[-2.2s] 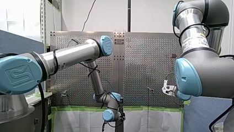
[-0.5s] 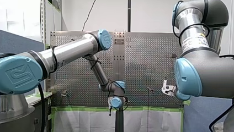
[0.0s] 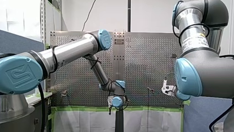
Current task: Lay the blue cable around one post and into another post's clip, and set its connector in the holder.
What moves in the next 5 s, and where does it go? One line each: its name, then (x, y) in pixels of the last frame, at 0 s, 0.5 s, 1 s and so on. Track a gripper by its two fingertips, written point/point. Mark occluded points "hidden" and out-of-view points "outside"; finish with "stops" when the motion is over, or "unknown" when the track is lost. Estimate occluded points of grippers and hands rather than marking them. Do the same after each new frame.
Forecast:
blue cable: (95, 68) (95, 68) (95, 68) (95, 68) (95, 68) (97, 68) (99, 69) (102, 70) stops
left gripper: (129, 99)/(128, 102) (129, 99)/(128, 102) (129, 99)/(128, 101) (129, 99)/(128, 101) (129, 98)/(128, 101) (131, 95)/(131, 98) (134, 92)/(134, 94) (139, 90)/(138, 92) (144, 89)/(143, 91) (144, 88)/(144, 90) (138, 88)/(137, 90)
right gripper: (166, 92)/(167, 93) (166, 92)/(167, 93) (166, 92)/(167, 93) (166, 92)/(167, 93) (166, 92)/(167, 93) (168, 91)/(169, 92) (171, 90)/(172, 91) (173, 89)/(174, 90) (174, 88)/(175, 89) (174, 87)/(176, 88) (175, 86)/(177, 88)

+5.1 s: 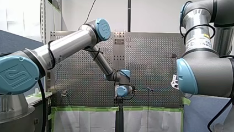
left gripper: (137, 88)/(136, 90) (137, 89)/(136, 91) (137, 93)/(137, 95) (136, 91)/(135, 93) (136, 93)/(136, 95) (136, 92)/(135, 94) (136, 92)/(135, 94) (135, 91)/(135, 93) (135, 91)/(135, 93) (138, 91)/(137, 93) (142, 92)/(141, 94)

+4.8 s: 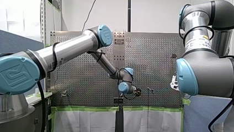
left gripper: (141, 91)/(140, 93) (143, 93)/(142, 95) (145, 92)/(144, 95) (145, 91)/(144, 94) (146, 91)/(144, 95) (146, 89)/(144, 93) (142, 80)/(141, 85) (138, 72)/(138, 77) (134, 66)/(133, 70) (127, 60)/(127, 64) (121, 59)/(120, 64)

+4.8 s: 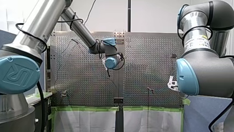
blue cable: (105, 75) (105, 75) (105, 75) (105, 75) (105, 75) (105, 75) (105, 75) (105, 75) (106, 74) (108, 73) (110, 71)
left gripper: (123, 57)/(122, 62) (118, 62)/(117, 67) (113, 68)/(112, 72) (109, 74)/(108, 79) (104, 81)/(103, 85) (106, 82)/(105, 86) (108, 80)/(108, 85) (109, 80)/(108, 85) (108, 80)/(107, 85) (107, 80)/(106, 85) (106, 80)/(105, 85)
right gripper: (172, 87)/(174, 89) (172, 87)/(174, 89) (172, 87)/(174, 89) (172, 87)/(173, 89) (171, 87)/(173, 89) (171, 87)/(172, 89) (171, 87)/(172, 89) (171, 86)/(173, 88) (171, 81)/(173, 82) (171, 75)/(173, 76) (170, 67)/(171, 68)

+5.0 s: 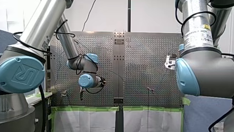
left gripper: (106, 80)/(105, 85) (105, 80)/(104, 85) (104, 81)/(103, 85) (103, 81)/(103, 85) (103, 81)/(102, 85) stops
right gripper: (170, 67)/(171, 68) (171, 63)/(173, 64) (173, 59)/(174, 60) (173, 58)/(174, 60) (172, 57)/(174, 58) (173, 57)/(175, 58) stops

